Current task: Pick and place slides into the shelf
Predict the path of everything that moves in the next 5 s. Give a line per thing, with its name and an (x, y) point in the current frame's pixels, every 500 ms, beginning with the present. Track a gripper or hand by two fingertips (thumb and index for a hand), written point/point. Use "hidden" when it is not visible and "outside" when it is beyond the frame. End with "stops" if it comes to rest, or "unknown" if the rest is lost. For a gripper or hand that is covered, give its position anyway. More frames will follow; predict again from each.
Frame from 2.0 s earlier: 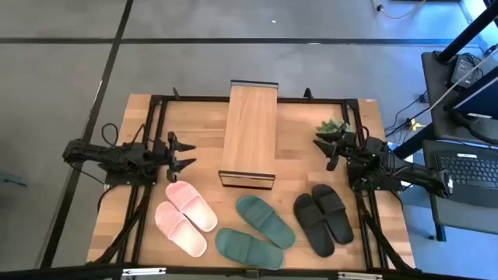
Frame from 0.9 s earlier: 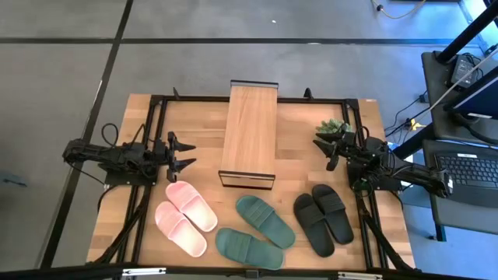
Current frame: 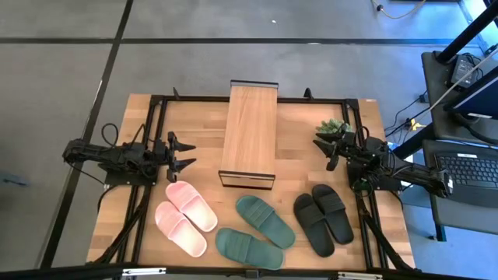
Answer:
robot's right gripper: (314, 140)/(316, 134) (314, 140)/(316, 134) (314, 140)/(316, 134) (314, 140)/(316, 134) (315, 140)/(317, 133) (304, 146)/(305, 138) (314, 180)/(314, 172) (334, 212)/(335, 204) (336, 219)/(337, 211) (333, 219)/(332, 211) (329, 224)/(329, 215)

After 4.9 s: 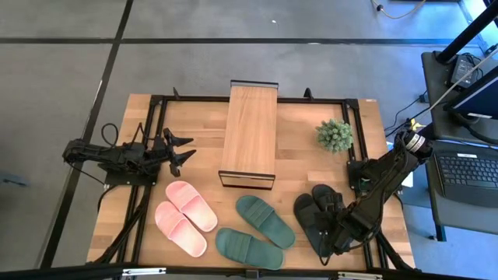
black slide sandal: (333, 213) (333, 213) (333, 213) (333, 213) (333, 213) (333, 213) (334, 211) (338, 210) (318, 199) (296, 170) (278, 140)
robot's right gripper: (328, 226)/(327, 217) (331, 223)/(331, 213) (326, 229)/(327, 216) (316, 230)/(317, 217) (325, 225)/(326, 213) (335, 213)/(335, 202) (338, 204)/(338, 197) (340, 198)/(340, 197) (322, 188)/(322, 188) (300, 164)/(300, 164) (271, 136)/(271, 136)

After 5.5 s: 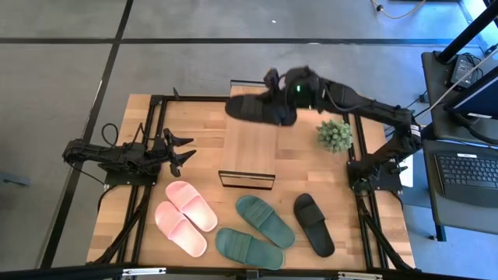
black slide sandal: (260, 110) (256, 94) (253, 84) (253, 82) (253, 86) (252, 90) stops
human hand: outside (305, 251)/(289, 265) (299, 236)/(282, 248) (292, 223)/(273, 234) (290, 224)/(271, 235) (288, 224)/(273, 234) (286, 223)/(275, 234) (287, 223)/(275, 235) (289, 223)/(274, 236) stops
robot's right gripper: (256, 98)/(256, 98) (258, 82)/(257, 82) (247, 72)/(247, 72) (248, 74)/(248, 73) (249, 78)/(249, 77) (248, 84)/(248, 84) (248, 87)/(246, 84) (251, 84)/(249, 80) (251, 84)/(249, 81) (252, 84)/(250, 80) (253, 88)/(248, 79)

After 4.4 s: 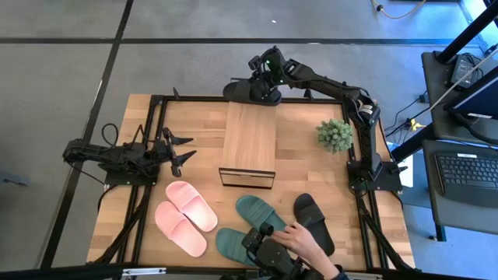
black slide sandal: (314, 224) (314, 224) (314, 224) (314, 224) (314, 224) (314, 224) (313, 223) (313, 222) (313, 218) (314, 214) (314, 212)
human hand: (290, 224)/(272, 235) (290, 224)/(270, 235) (295, 227)/(273, 236) (322, 260)/(299, 268) outside outside outside outside outside outside outside
robot's right gripper: (252, 84)/(250, 80) (254, 87)/(249, 79) (258, 88)/(252, 79) (275, 101)/(268, 91) (283, 133)/(276, 122) (299, 177)/(295, 165) (309, 216)/(306, 202) (314, 232)/(313, 219) (313, 223)/(312, 211) (314, 214)/(314, 203) (313, 210)/(312, 199)

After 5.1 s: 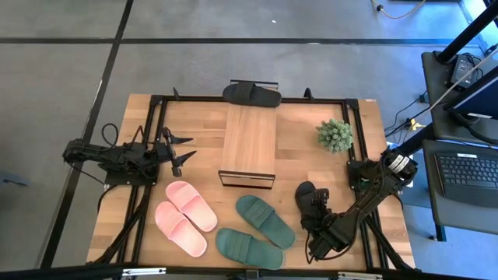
black slide sandal: (314, 212) (314, 212) (314, 212) (315, 212) (311, 218) (294, 203) (274, 163) (259, 126) (248, 118) stops
robot's right gripper: (313, 211)/(312, 199) (313, 210)/(312, 199) (315, 207)/(314, 198) (316, 199)/(316, 198) (309, 203)/(309, 203) (287, 193)/(287, 192) (264, 156)/(264, 156) (249, 118)/(249, 117) (238, 107)/(237, 107) stops

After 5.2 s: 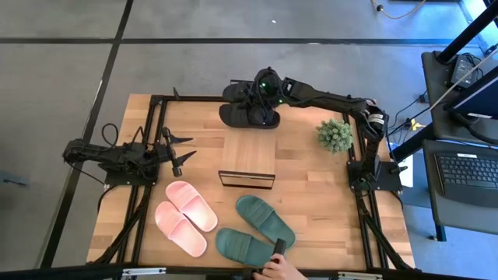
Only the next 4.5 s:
human hand: (272, 257)/(261, 269) (271, 254)/(258, 269) (271, 252)/(256, 268) (273, 251)/(255, 267) (274, 251)/(255, 268) (275, 252)/(255, 268) (287, 263)/(270, 273) (297, 275)/(286, 278) outside outside
robot's right gripper: (239, 109)/(239, 108) (238, 108)/(238, 108) (239, 106)/(239, 106) (240, 103)/(240, 102) (242, 105)/(238, 102) (243, 107)/(236, 100) (249, 105)/(241, 97) (257, 126)/(250, 114) (275, 175)/(266, 163) (281, 203)/(274, 190)

